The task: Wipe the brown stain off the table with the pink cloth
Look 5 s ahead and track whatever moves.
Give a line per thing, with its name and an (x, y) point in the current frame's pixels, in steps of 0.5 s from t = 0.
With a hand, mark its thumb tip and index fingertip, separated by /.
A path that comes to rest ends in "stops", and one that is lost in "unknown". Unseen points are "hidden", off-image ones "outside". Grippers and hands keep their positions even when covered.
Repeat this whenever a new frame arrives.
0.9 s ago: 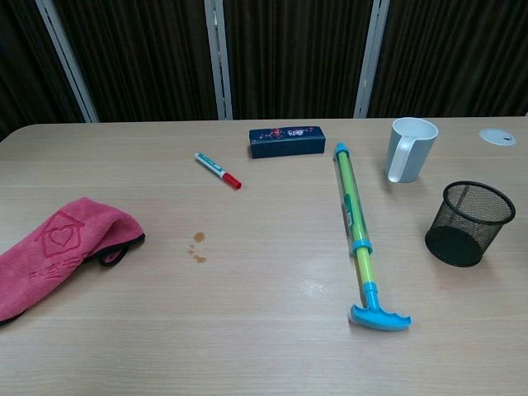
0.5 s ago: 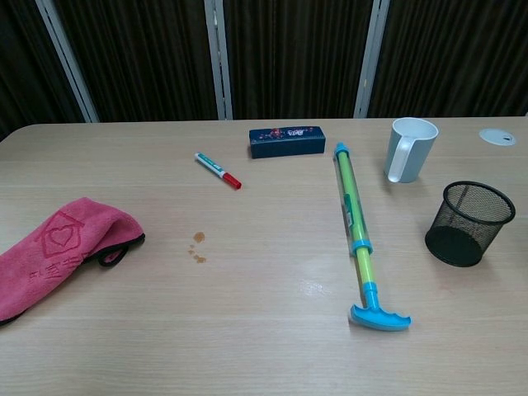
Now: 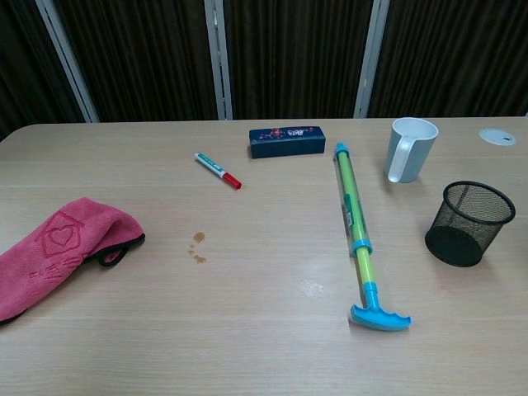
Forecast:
pink cloth with black trim: (61, 254) (61, 254) (61, 254) (58, 255) (87, 228) (159, 189) (205, 233) (190, 248) (141, 231) (176, 249) (219, 274)
five-fingered robot hand: outside outside (42, 257)/(90, 191) (49, 257)/(80, 211) (85, 227)/(93, 196) (157, 189)/(157, 156) (205, 232)/(209, 201) (190, 247)/(197, 218) (139, 228)/(146, 200) (178, 252)/(186, 222) (225, 277)/(235, 246)

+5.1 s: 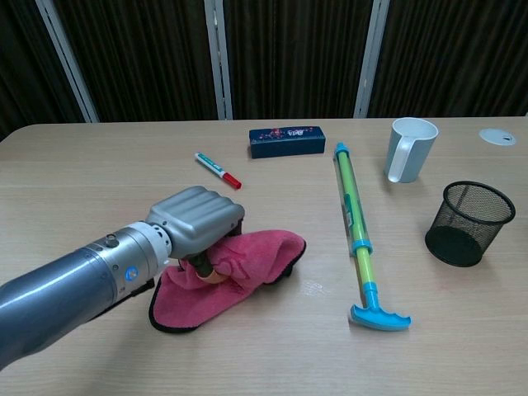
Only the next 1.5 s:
pink cloth with black trim: (221, 276) (111, 224) (51, 141) (95, 229)
five-fingered robot hand: (228, 277)/(238, 247) (111, 218)/(117, 190) (50, 136)/(36, 104) (61, 170)/(94, 91)

